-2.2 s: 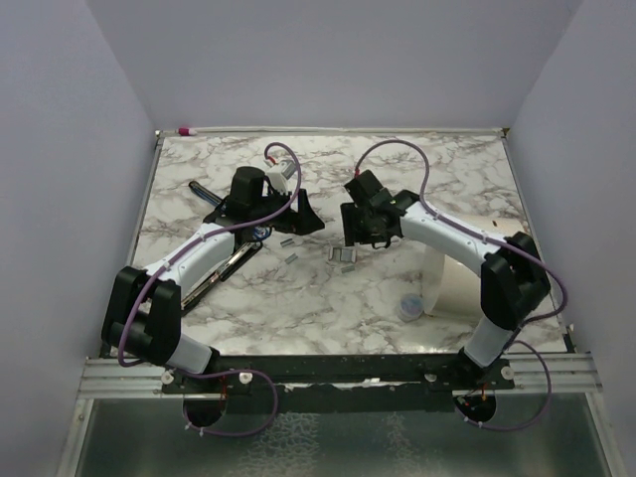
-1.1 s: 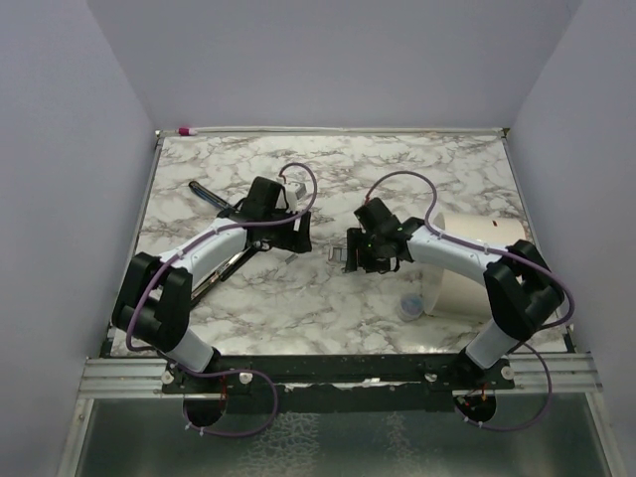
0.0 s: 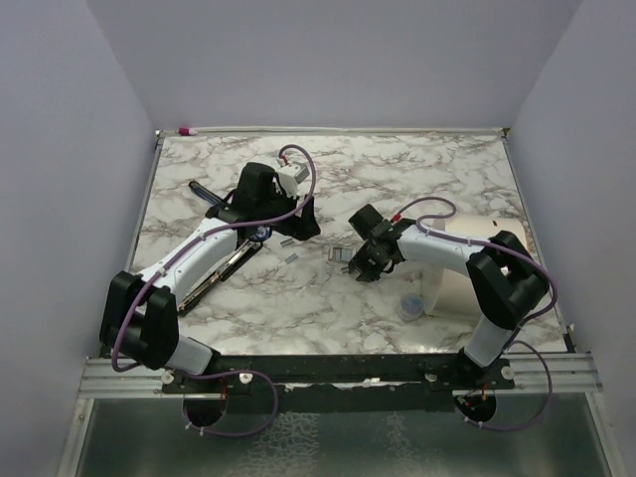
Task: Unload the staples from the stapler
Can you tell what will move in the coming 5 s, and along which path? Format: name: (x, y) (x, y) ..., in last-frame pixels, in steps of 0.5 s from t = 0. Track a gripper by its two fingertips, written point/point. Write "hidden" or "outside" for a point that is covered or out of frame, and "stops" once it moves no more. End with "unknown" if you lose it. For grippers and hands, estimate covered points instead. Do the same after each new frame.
silver staple strip: (348, 268) (348, 268) (349, 268) (350, 268) (350, 259) (351, 246) (346, 242) (341, 245) stops
robot's left gripper: (299, 221)/(320, 230) (301, 222)/(321, 231) (301, 222)/(321, 232) (302, 223)/(321, 232) (302, 223)/(322, 233) (313, 235)/(329, 240) (325, 250)/(339, 253) stops
robot's right gripper: (352, 272)/(358, 278) (349, 268)/(355, 274) (349, 268)/(353, 272) (350, 270)/(352, 273) (351, 271)/(353, 272) (354, 249)/(355, 249) (353, 238)/(354, 238) (345, 246)/(347, 246) (341, 248)/(342, 248) (345, 244)/(346, 244) (344, 244)/(345, 244)

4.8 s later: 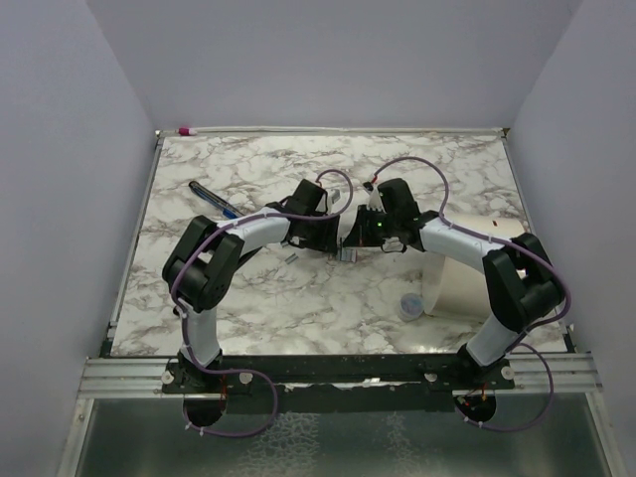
robot's left gripper: (323, 249)/(336, 252) (322, 248)/(333, 251) (320, 249)/(331, 251) (316, 250)/(325, 251) stops
robot's right gripper: (345, 244)/(346, 244) (343, 246)/(344, 246) (340, 246)/(341, 246) (337, 246)/(338, 247) (330, 251)/(331, 251) stops

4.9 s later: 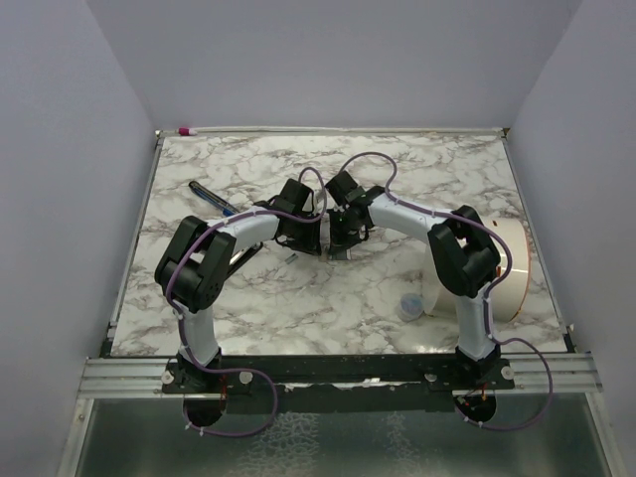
robot's left gripper: (315, 252)/(320, 253) (314, 253)/(320, 253) (314, 253)/(320, 253) (314, 254)/(319, 254) (317, 254)/(322, 254) (317, 252)/(320, 252) (317, 253)/(319, 253) (316, 254)/(319, 254) (314, 249)/(320, 250) (297, 233)/(312, 238) (287, 250)/(292, 252)
robot's right gripper: (330, 253)/(332, 253) (331, 253)/(333, 253) (329, 252)/(332, 252) (327, 251)/(333, 251) (323, 239)/(328, 239) (319, 244)/(322, 244) (319, 246)/(321, 246) (320, 251)/(322, 251) (322, 236)/(326, 235) (340, 237)/(346, 235) (350, 240)/(355, 236)

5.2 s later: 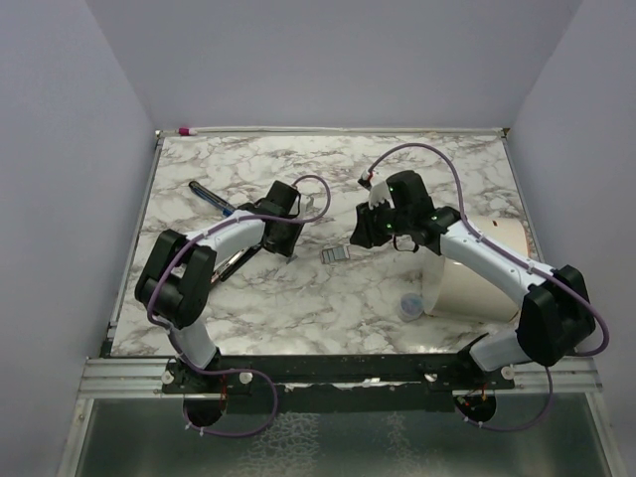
silver staple strip: (291, 258) (292, 259) (294, 259) (313, 234) (335, 204) (339, 199) stops
robot's left gripper: (286, 253)/(291, 255) (288, 256)/(293, 258) (292, 258)/(292, 258) (312, 233)/(312, 233) (339, 197)/(339, 198) stops
robot's right gripper: (351, 240)/(357, 237) (352, 241)/(358, 238) (355, 239)/(363, 235) (345, 235)/(364, 223) (335, 234)/(339, 226) (341, 217)/(339, 212) (338, 207)/(336, 204) stops

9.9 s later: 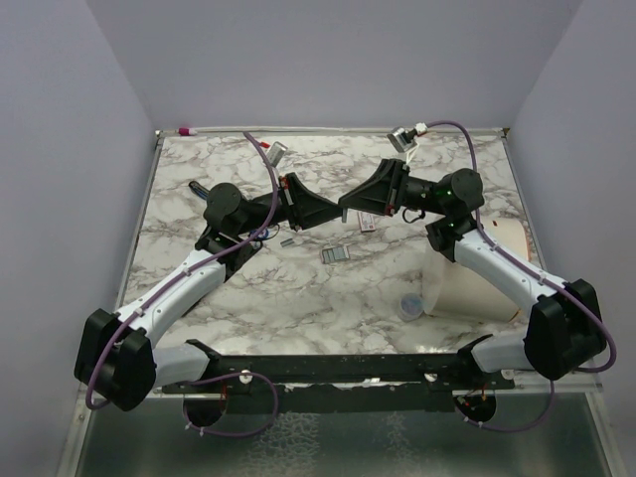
silver staple strip: (344, 213) (344, 212) (344, 212) (345, 214) (340, 218) (332, 237) (327, 249) (327, 251) stops
robot's left gripper: (344, 207)/(344, 207) (344, 205)/(344, 205) (343, 205)/(343, 205) (333, 207)/(335, 208) (276, 191)/(281, 192) (275, 193)/(281, 194) (270, 192)/(276, 193) (274, 194)/(280, 196) stops
robot's right gripper: (341, 202)/(339, 202) (340, 201)/(339, 201) (340, 200)/(339, 200) (341, 201)/(340, 201) (334, 209)/(335, 208) (318, 241)/(321, 240) (323, 240)/(327, 239) (323, 245)/(327, 244) stops

